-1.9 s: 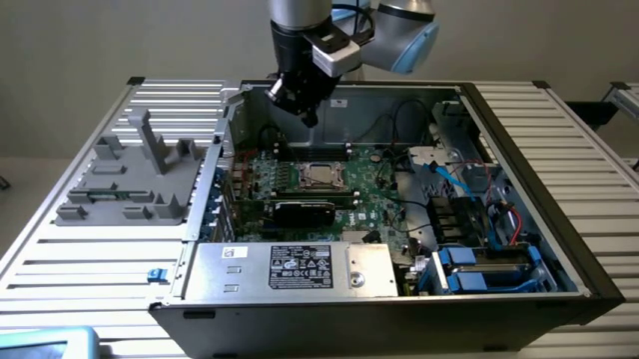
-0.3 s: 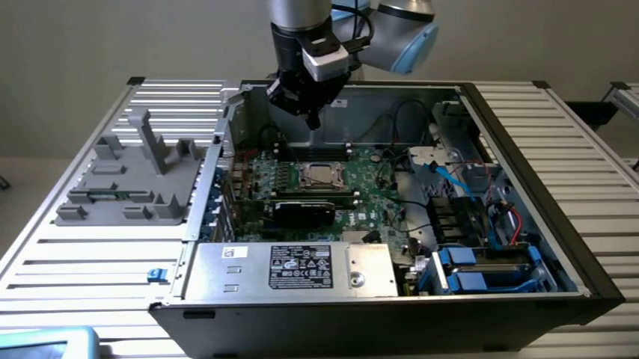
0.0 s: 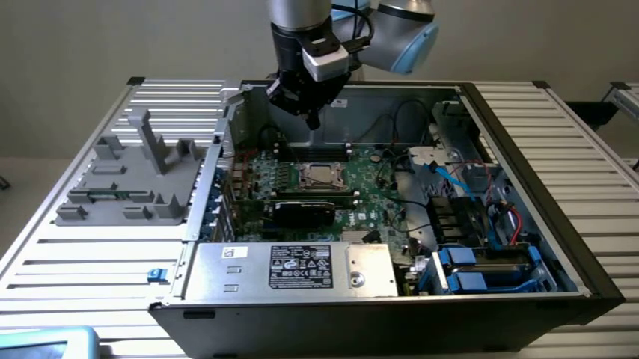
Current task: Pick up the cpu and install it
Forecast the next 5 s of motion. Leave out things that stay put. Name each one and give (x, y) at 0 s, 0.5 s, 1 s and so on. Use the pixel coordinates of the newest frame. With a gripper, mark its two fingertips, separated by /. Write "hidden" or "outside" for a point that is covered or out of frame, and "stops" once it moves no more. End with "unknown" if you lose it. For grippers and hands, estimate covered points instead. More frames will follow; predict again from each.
gripper: (313, 126)/(313, 126) (313, 127)/(313, 127) (305, 128)/(305, 128) (300, 128)/(300, 128) (299, 129)/(299, 129) (297, 130)/(297, 130) (292, 132)/(293, 132) (286, 136)/(286, 136) (285, 135)/(285, 134) stops

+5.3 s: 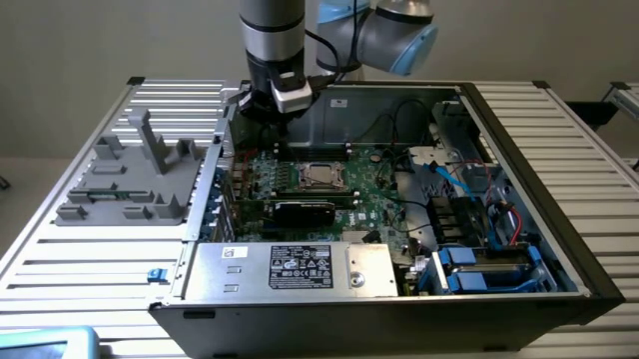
gripper: (282, 134)/(282, 134) (281, 137)/(281, 137) (280, 140)/(281, 140) (280, 143)/(281, 143) (280, 144)/(280, 144) (280, 143)/(280, 143) (280, 142)/(281, 141) (284, 141)/(284, 141) (289, 140)/(289, 140) (294, 139)/(295, 139) (300, 138)/(300, 138)

